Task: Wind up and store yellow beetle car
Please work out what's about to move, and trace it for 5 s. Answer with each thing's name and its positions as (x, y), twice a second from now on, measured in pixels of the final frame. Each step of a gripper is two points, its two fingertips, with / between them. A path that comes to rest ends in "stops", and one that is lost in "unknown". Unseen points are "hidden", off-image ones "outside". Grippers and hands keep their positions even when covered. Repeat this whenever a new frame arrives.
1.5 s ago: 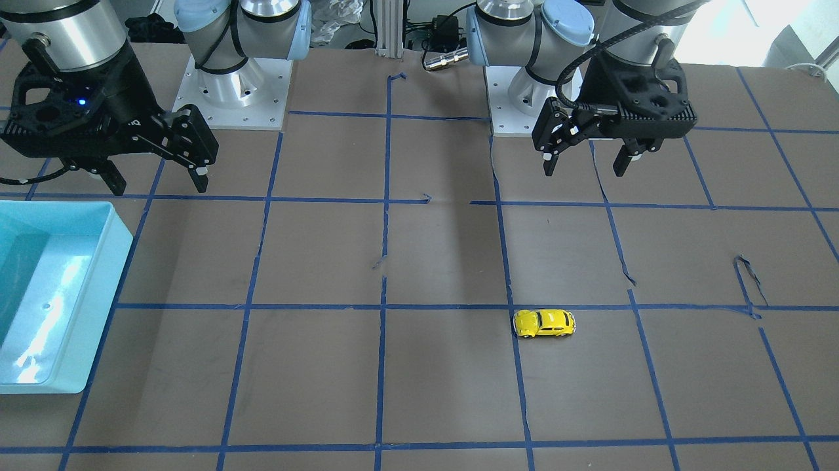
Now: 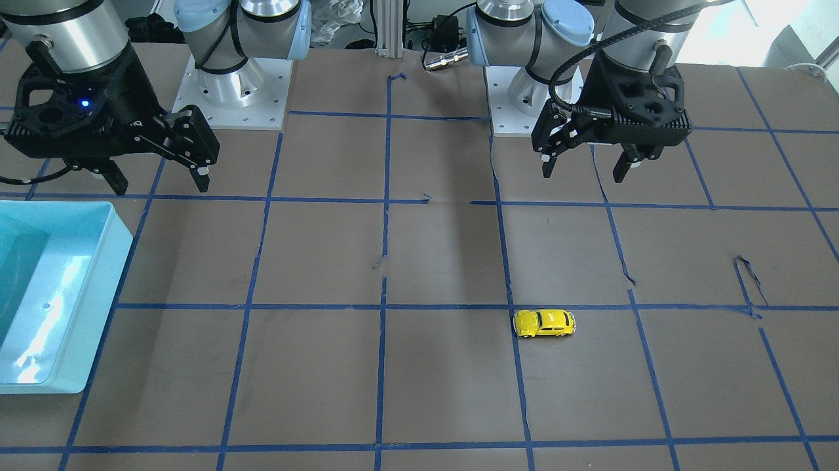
robot's left gripper: (612, 179)/(548, 175) (613, 176)/(548, 173) (614, 175)/(549, 171) (619, 182)/(553, 175) (625, 211)/(563, 192) (605, 255)/(553, 225) (592, 292)/(553, 252) (580, 322)/(555, 278) (565, 332)/(551, 288) (557, 341)/(547, 297) (554, 344)/(543, 301)

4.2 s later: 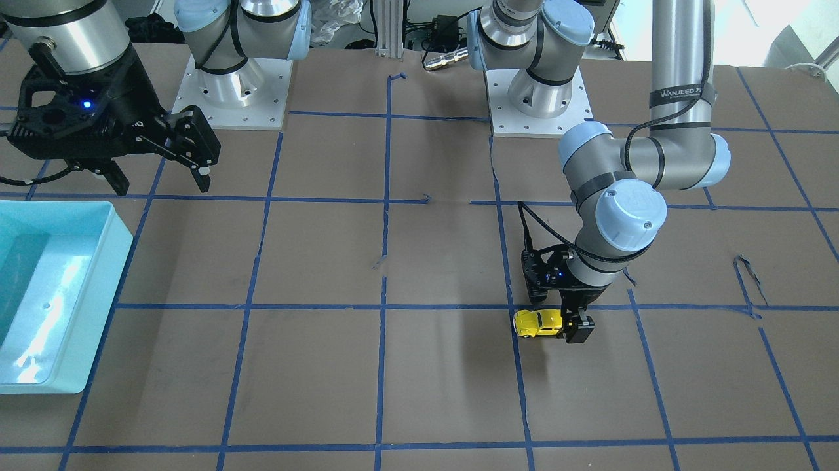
yellow beetle toy car: (544, 323) (544, 323) (545, 323) (546, 323) (548, 323) (563, 322) (582, 319) (599, 317) (617, 314) (557, 315) (422, 316)
robot's left gripper: (561, 334)/(550, 290) (555, 344)/(544, 300) (553, 343)/(543, 301) (550, 337)/(543, 306) (552, 333)/(547, 311) (565, 333)/(561, 312) (586, 329)/(581, 308) (611, 327)/(606, 307) (627, 327)/(620, 303) (629, 334)/(619, 295) (626, 333)/(615, 294)

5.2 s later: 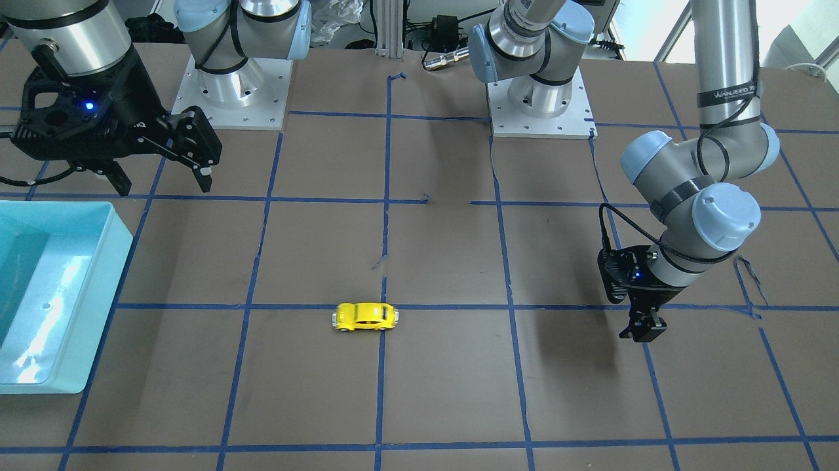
yellow beetle toy car: (366, 317) (225, 316) (154, 315) (140, 315) (140, 315) (140, 315) (140, 315) (141, 314) (141, 313) (139, 310) (135, 306)
robot's left gripper: (624, 334)/(612, 294) (598, 322)/(574, 283) (595, 293)/(553, 259) (590, 257)/(531, 236) (596, 218)/(533, 207) (603, 193)/(539, 189) (614, 187)/(550, 185) stops
robot's right gripper: (205, 186)/(131, 190) (205, 186)/(131, 190) (205, 186)/(130, 190) (204, 186)/(130, 194) (194, 191)/(122, 219) (172, 224)/(119, 264) (154, 263)/(122, 307) (145, 280)/(131, 325) (148, 289)/(137, 332) (146, 300)/(140, 322) (141, 297)/(134, 320)

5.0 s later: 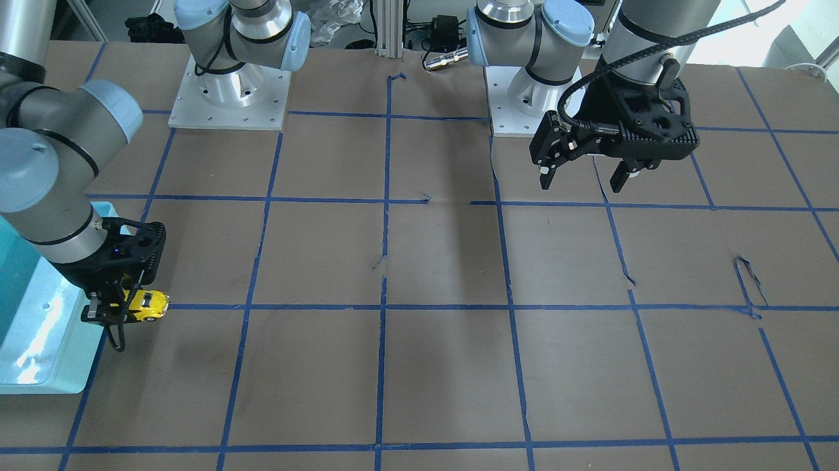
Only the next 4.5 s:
yellow beetle toy car: (135, 306) (55, 295) (25, 291) (30, 292) (34, 294) stops
robot's right gripper: (138, 295)/(131, 319) (66, 285)/(55, 311) (3, 275)/outside (27, 276)/(17, 298) (37, 272)/(23, 304) (16, 238)/outside (11, 164)/outside (89, 122)/(21, 166) (213, 129)/(140, 155) (233, 157)/(159, 160)

